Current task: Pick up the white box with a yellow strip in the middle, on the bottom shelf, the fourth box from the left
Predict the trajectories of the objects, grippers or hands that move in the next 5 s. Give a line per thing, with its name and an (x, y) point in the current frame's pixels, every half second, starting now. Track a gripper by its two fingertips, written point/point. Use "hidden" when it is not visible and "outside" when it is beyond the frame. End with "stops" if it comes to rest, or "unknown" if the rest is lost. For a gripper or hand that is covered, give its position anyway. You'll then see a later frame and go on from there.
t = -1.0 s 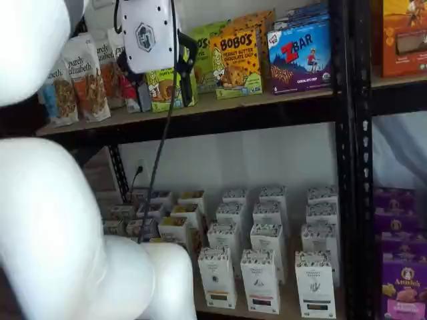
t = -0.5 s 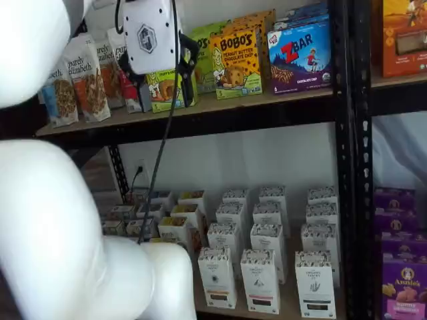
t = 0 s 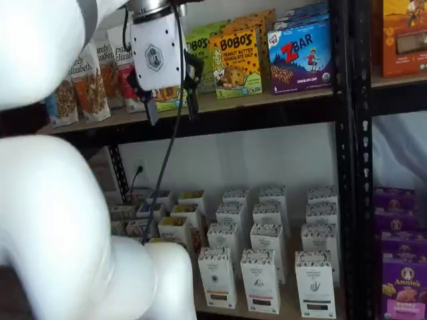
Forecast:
gripper: (156, 116)/(193, 111) (163, 134)/(197, 127) (164, 158)/(196, 152) (162, 177)/(192, 173) (174, 190)/(202, 186) (180, 201)/(207, 198) (180, 212)/(206, 211) (187, 222)/(212, 221) (190, 231)/(214, 231) (189, 239)/(212, 240) (191, 244)/(213, 245)

